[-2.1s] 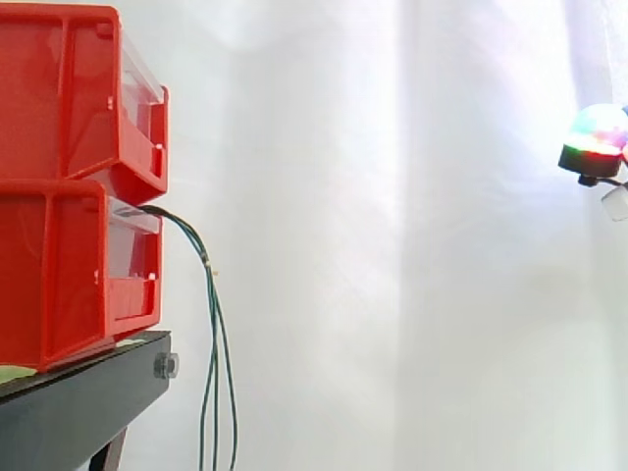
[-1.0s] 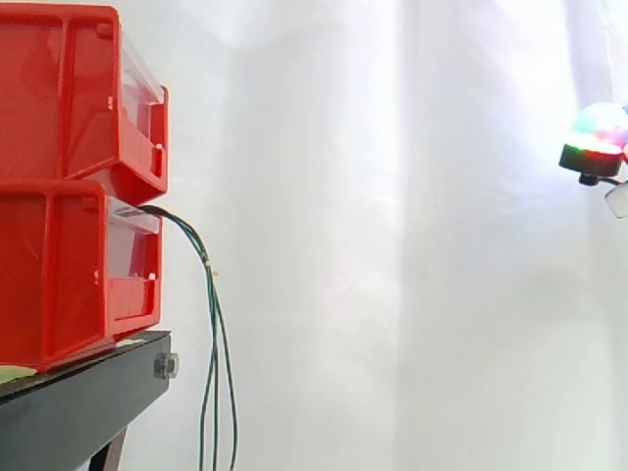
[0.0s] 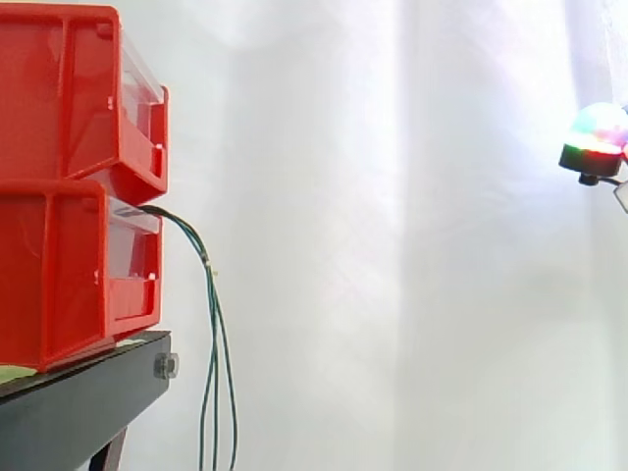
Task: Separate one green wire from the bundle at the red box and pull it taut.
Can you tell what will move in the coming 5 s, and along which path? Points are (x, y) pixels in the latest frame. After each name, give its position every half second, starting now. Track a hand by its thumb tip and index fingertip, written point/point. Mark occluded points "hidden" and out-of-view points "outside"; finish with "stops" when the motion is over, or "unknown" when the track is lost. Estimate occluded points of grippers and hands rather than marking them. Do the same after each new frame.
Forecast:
five-fingered robot hand: (626, 20)/(592, 125) (626, 20)/(592, 125) (626, 24)/(589, 130) (612, 44)/(544, 152) (560, 109)/(454, 210) (493, 214)/(381, 302) (468, 218)/(343, 296) (415, 242)/(296, 327) (363, 267)/(249, 358) (331, 280)/(218, 370) (314, 286)/(196, 371)

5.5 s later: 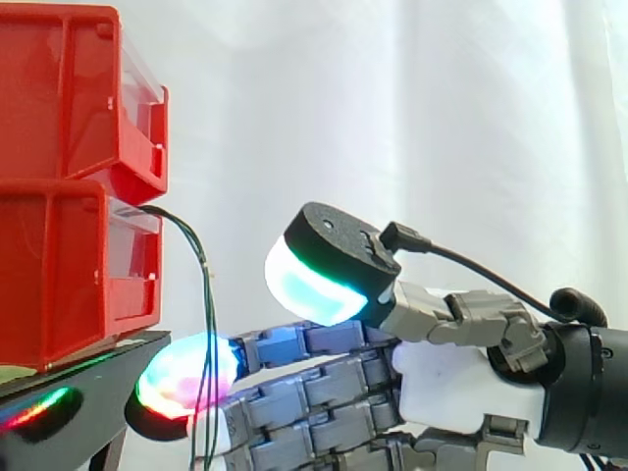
green wire with yellow tag: (209, 310) (222, 306) (235, 302) (242, 297) (238, 290) (243, 284) (263, 278) (285, 270) (309, 260) (311, 256) (306, 244)
green wire: (213, 310) (225, 306) (238, 301) (245, 296) (245, 289) (254, 282) (275, 277) (295, 270) (311, 261) (313, 257) (308, 245)
green wire: (210, 311) (225, 306) (239, 300) (265, 294) (306, 284) (331, 275) (333, 266) (334, 257) (336, 251) (335, 246) (338, 228)
five-fingered robot hand: (297, 291)/(175, 371) (294, 287)/(173, 377) (291, 283)/(171, 382) (297, 257)/(177, 369) (315, 200)/(195, 327) (323, 166)/(211, 296) (315, 169)/(225, 281) (307, 173)/(242, 266) (304, 185)/(269, 257) (301, 186)/(275, 252) (297, 171)/(273, 224)

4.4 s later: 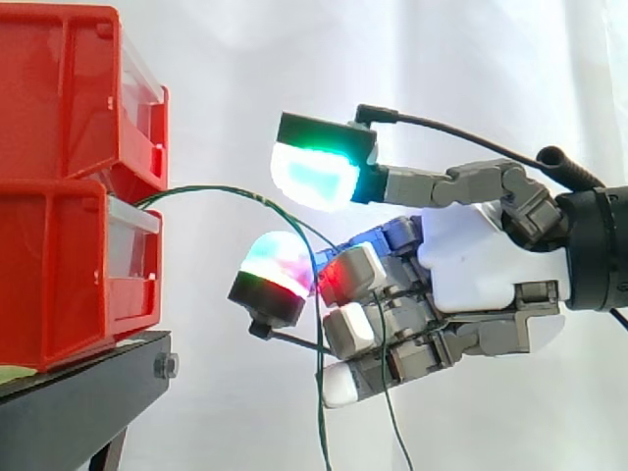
green wire with yellow tag: (311, 258) (309, 249) (302, 224) (316, 208) (316, 205) (318, 202) (265, 234) (231, 250) (219, 248) (207, 248) (226, 257)
green wire: (313, 259) (311, 250) (296, 225) (283, 205) (283, 205) (284, 206) (283, 205) (284, 204) (284, 204) (284, 205) (295, 218)
green wire: (336, 248) (334, 235) (351, 200) (360, 182) (371, 179) (370, 177) (369, 177) (366, 178) (359, 180) (359, 181) (352, 198)
five-fingered robot hand: (302, 185)/(275, 255) (298, 187)/(276, 237) (290, 119)/(262, 176) (283, 107)/(257, 140) (286, 105)/(259, 140) (286, 86)/(259, 139) (286, 97)/(262, 138) (290, 104)/(264, 138) (286, 104)/(266, 140) (285, 106)/(266, 142) (290, 121)/(271, 167)

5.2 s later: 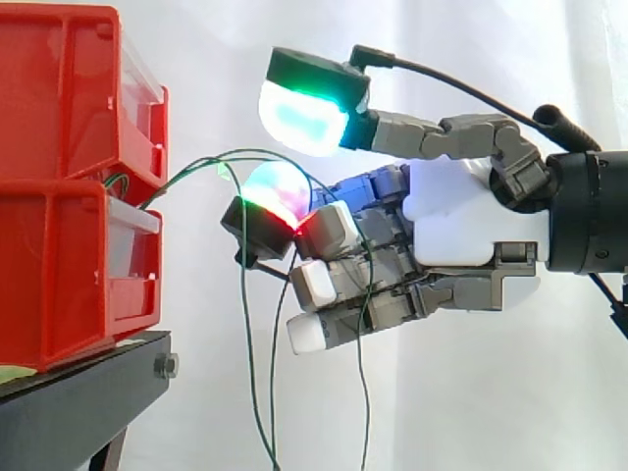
green wire with yellow tag: (243, 263) (213, 286) (183, 309) (158, 327) (151, 326) (144, 326) stops
green wire: (301, 227) (299, 225) (296, 223) (294, 221) (293, 219) (291, 217) (296, 219) (302, 221) (300, 212) (298, 203) (297, 201)
green wire: (345, 209) (345, 207) (345, 205) (346, 203) (349, 200) (352, 197) (352, 200) (353, 202) (359, 191) (366, 180) (364, 179)
five-fingered robot hand: (292, 130)/(276, 184) (291, 132)/(273, 180) (290, 134)/(270, 177) (290, 137)/(267, 173) (295, 140)/(265, 168) (300, 142)/(263, 164) (303, 129)/(267, 169) (304, 110)/(274, 176) (301, 105)/(275, 163) (298, 101)/(276, 150) (302, 120)/(276, 150)

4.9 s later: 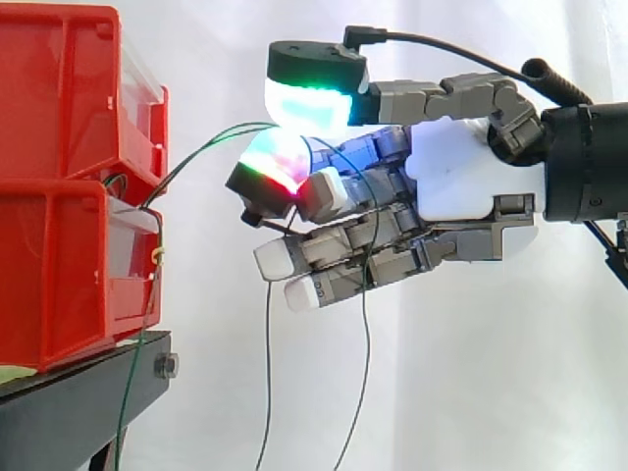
green wire with yellow tag: (143, 327) (141, 327) (141, 327) (130, 328) (120, 329) (122, 329) (119, 329) (116, 329) stops
green wire: (297, 201) (297, 202) (298, 206) (315, 197) (325, 189) (328, 189) (332, 190) (338, 189) (346, 190) (352, 186) (352, 180)
green wire: (365, 179) (361, 180) (361, 182) (370, 177) (377, 172) (379, 174) (382, 178) (386, 178) (391, 184) (396, 185) (399, 177)
five-fingered robot hand: (299, 117)/(276, 149) (314, 135)/(276, 153) (298, 107)/(279, 157) (311, 99)/(290, 155) (318, 108)/(297, 146) (335, 121)/(298, 149) (320, 94)/(301, 153) (331, 111)/(306, 156) (346, 128)/(312, 161) (349, 116)/(317, 160) (332, 102)/(318, 154)

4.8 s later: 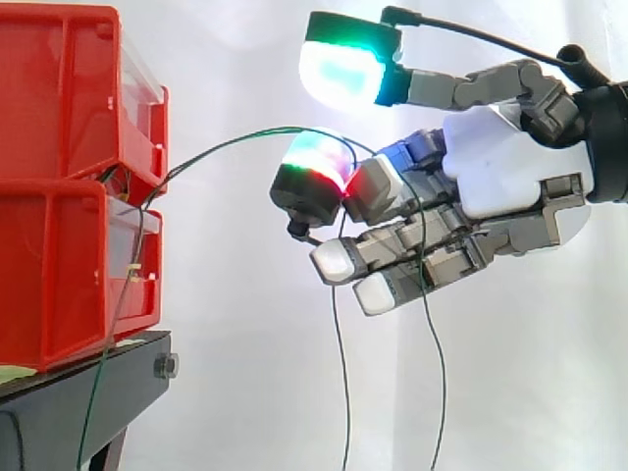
green wire: (352, 179) (352, 183) (353, 194) (360, 214) (359, 216) (335, 195) (327, 186) (332, 181) (329, 181) (329, 182) (337, 188)
green wire: (399, 176) (397, 178) (391, 186) (382, 216) (379, 220) (387, 181) (384, 162) (391, 169) (387, 166) (377, 166) (383, 179)
five-fingered robot hand: (333, 84)/(318, 150) (332, 115)/(318, 158) (333, 105)/(321, 172) (340, 143)/(329, 210) (343, 180)/(329, 218) (339, 145)/(309, 162) (336, 107)/(302, 140) (318, 107)/(311, 138) (319, 105)/(307, 136) (329, 109)/(307, 138) (332, 101)/(312, 153)

